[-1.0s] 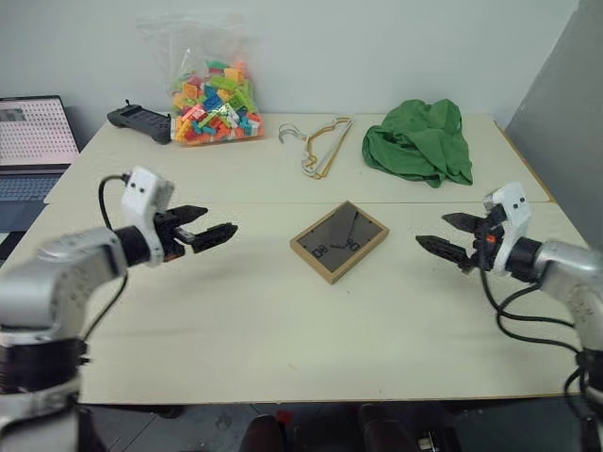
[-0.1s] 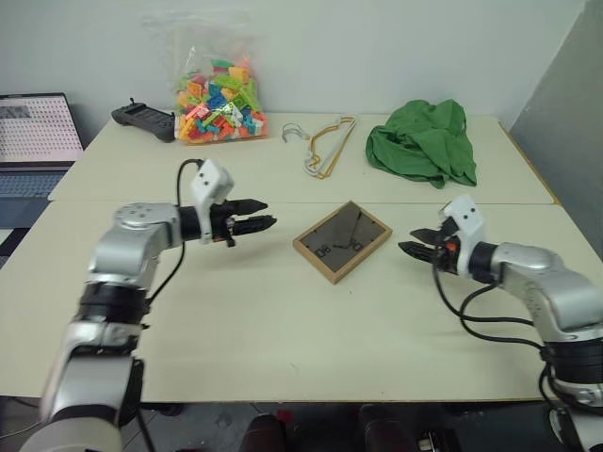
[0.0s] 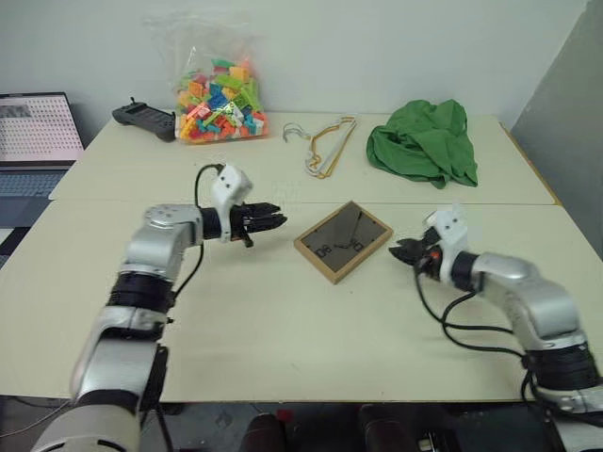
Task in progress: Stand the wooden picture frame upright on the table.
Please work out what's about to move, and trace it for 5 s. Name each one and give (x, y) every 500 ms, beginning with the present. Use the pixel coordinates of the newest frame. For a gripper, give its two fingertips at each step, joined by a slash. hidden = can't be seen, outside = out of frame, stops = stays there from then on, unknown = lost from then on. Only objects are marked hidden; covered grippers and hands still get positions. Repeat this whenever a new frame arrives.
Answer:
wooden picture frame: (340, 241) (340, 241) (331, 236) (333, 237) (333, 250) (321, 256) (321, 256) (321, 256) (309, 255) (306, 252) (309, 218)
left gripper: (287, 218)/(281, 208) (307, 228)/(305, 225) (312, 260)/(310, 257) (297, 245)/(295, 242) (306, 273)/(304, 270) (284, 299)/(282, 296) (265, 263)/(262, 258) (282, 271)/(280, 273) (307, 274)/(303, 279) (306, 270)/(302, 275) (300, 239)/(297, 244)
right gripper: (388, 250)/(397, 242) (383, 236)/(384, 234) (368, 234)/(370, 231) (369, 234)/(371, 231) (361, 243)/(363, 240) (354, 275)/(356, 272) (371, 254)/(373, 252) (362, 255)/(364, 252) (341, 261)/(343, 258) (358, 253)/(360, 250) (343, 212)/(352, 203)

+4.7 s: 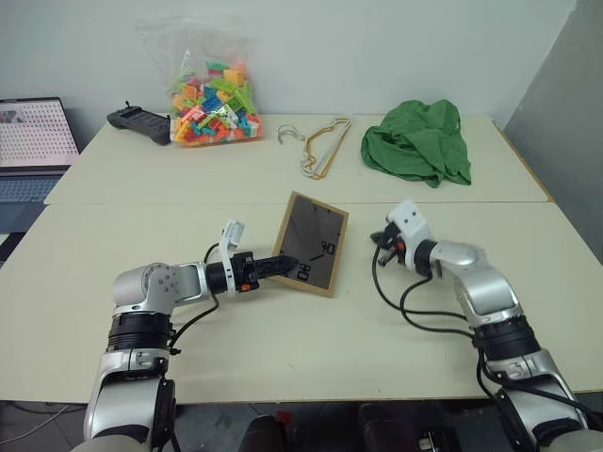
wooden picture frame: (309, 244) (310, 200) (309, 178) (309, 189) (315, 198) (321, 203) (313, 204) (316, 194) (320, 186) (325, 189) (329, 192)
left gripper: (299, 261)/(296, 266) (300, 224)/(297, 230) (299, 207)/(295, 213) (300, 216)/(296, 221) (306, 223)/(302, 228) (311, 228)/(306, 233) (302, 224)/(299, 230) (302, 209)/(298, 216) (300, 201)/(293, 205) (292, 218)/(272, 211) (285, 234)/(251, 216)
right gripper: (369, 236)/(372, 234) (326, 195)/(338, 182) (306, 179)/(322, 161) (344, 195)/(360, 165) (353, 188)/(364, 177) (337, 172)/(339, 197) (331, 173)/(334, 193) (339, 165)/(340, 186) (343, 164)/(344, 183) (337, 194)/(344, 199) (332, 224)/(345, 215)

